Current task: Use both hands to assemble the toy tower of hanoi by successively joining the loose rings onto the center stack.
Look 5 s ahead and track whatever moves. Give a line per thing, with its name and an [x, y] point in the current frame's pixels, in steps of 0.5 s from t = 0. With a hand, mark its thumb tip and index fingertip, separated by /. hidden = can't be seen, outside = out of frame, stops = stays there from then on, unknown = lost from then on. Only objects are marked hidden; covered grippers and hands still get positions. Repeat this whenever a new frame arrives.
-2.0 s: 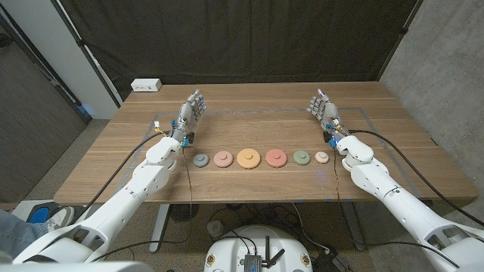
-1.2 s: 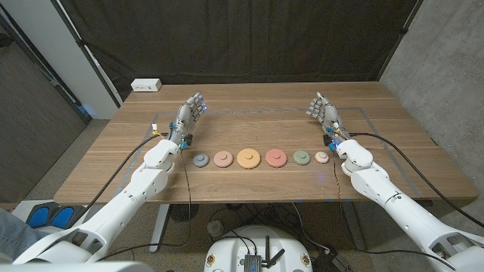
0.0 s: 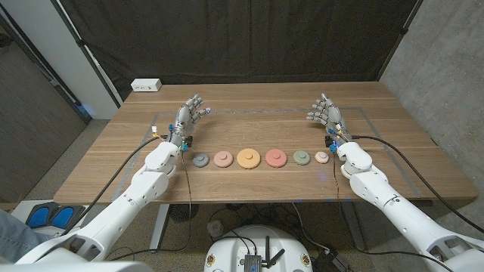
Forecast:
left robot hand: [197, 94]/[201, 98] [194, 96]/[199, 99] [191, 97]/[197, 100] [189, 97]/[194, 100] [191, 99]/[194, 100] [194, 103]/[192, 100] [201, 107]/[192, 99] [203, 109]/[191, 99] [204, 112]/[189, 98] stops
right robot hand: [323, 94]/[316, 100] [321, 95]/[315, 102] [319, 96]/[313, 103] [318, 96]/[312, 102] [318, 97]/[312, 102] [316, 99]/[314, 102] [313, 104]/[315, 100] [309, 106]/[317, 99] [307, 109]/[319, 98] stops

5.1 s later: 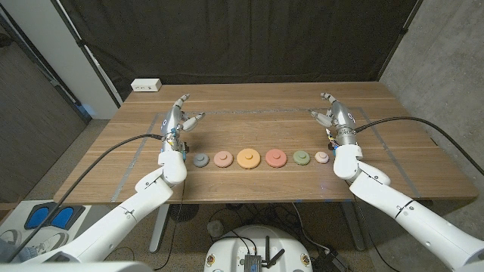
left robot hand: [204, 113]/[189, 94] [204, 116]/[190, 95] [204, 118]/[191, 96] [204, 121]/[193, 98] [204, 124]/[196, 104] [205, 128]/[198, 109] [204, 131]/[199, 113] stops
right robot hand: [309, 111]/[321, 94] [307, 113]/[317, 93] [305, 114]/[313, 93] [304, 116]/[310, 95] [306, 120]/[311, 100] [307, 124]/[312, 105] [307, 126]/[311, 109] [308, 130]/[310, 113] [308, 134]/[310, 118] [309, 138]/[311, 121] [310, 141]/[313, 123]

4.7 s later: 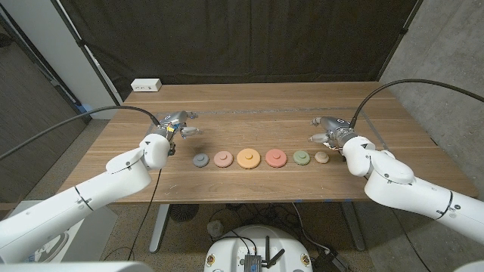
right robot hand: [309, 139]/[312, 122] [311, 142]/[313, 125] [311, 147]/[312, 128] [309, 150]/[311, 131] [306, 153]/[308, 134] [299, 154]/[301, 134] [292, 154]/[293, 134] [286, 155]/[286, 135] [279, 156]/[281, 136] [275, 156]/[277, 137] [273, 159]/[275, 138]

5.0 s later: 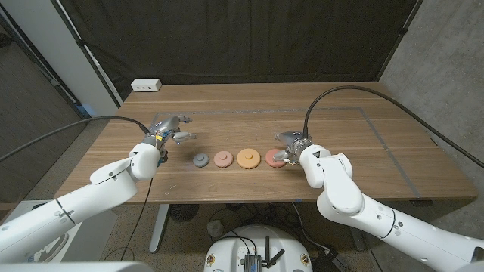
right robot hand: [273, 159]/[275, 138] [273, 160]/[276, 140] [273, 162]/[277, 142] [273, 164]/[278, 144] stops

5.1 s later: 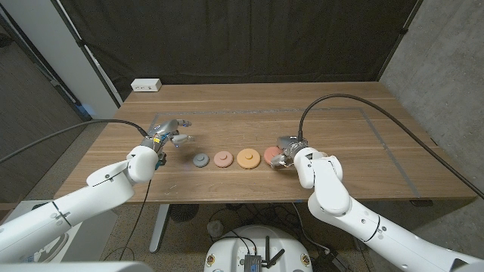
coral red ring: [275, 156] [273, 152] [268, 150] [262, 149] [255, 148] [249, 147] [246, 149] [247, 151] [248, 153] stops
right robot hand: [271, 165]/[278, 146] [270, 161]/[276, 142] [265, 159]/[271, 140] [260, 158]/[265, 139] [254, 157]/[258, 138] [248, 156]/[251, 138] [246, 157]/[247, 139] [247, 159]/[247, 141] [248, 162]/[248, 143] stops

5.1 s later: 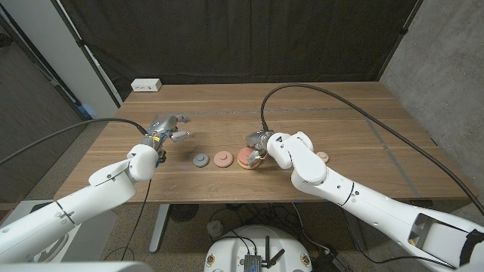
right robot hand: [250, 165]/[249, 146] [251, 165]/[249, 146] [251, 165]/[249, 145] [252, 164]/[249, 144] [252, 164]/[249, 143] [254, 161]/[252, 141] [256, 157]/[256, 138] [262, 155]/[261, 136] [270, 153]/[269, 134] [282, 153]/[282, 134] [290, 156]/[290, 136]

